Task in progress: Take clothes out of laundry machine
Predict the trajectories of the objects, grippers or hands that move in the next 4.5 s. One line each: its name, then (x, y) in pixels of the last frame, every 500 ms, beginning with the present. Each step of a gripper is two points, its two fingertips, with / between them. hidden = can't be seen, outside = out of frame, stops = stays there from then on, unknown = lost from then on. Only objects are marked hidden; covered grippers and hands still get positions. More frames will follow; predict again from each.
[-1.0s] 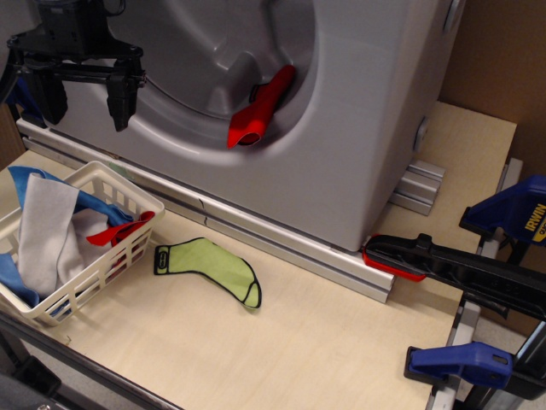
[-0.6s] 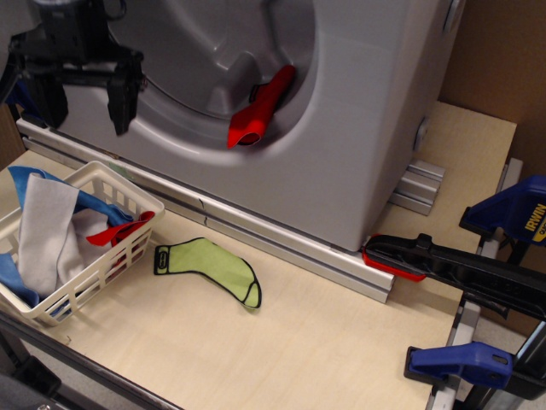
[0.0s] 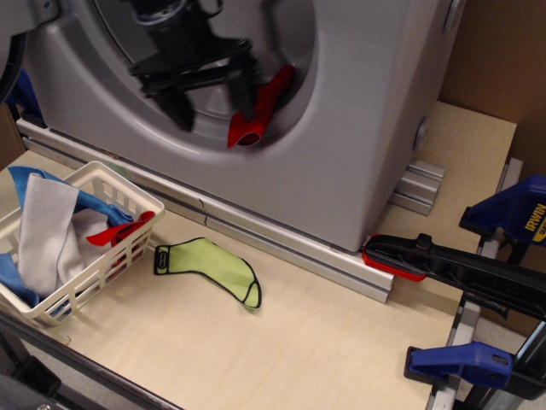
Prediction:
red sock: (260, 108) (260, 108) (259, 108) (250, 114) (233, 128) (188, 128) (75, 169) (57, 213) (71, 230) (72, 231)
black gripper: (188, 131)/(249, 119) (213, 117)/(271, 96) (221, 127)/(276, 111) (232, 128)/(261, 120) (233, 135)/(246, 136) (187, 126)/(200, 127) (79, 166)/(93, 167) (48, 224)/(64, 225) (64, 247)/(78, 247) (66, 247)/(83, 246)

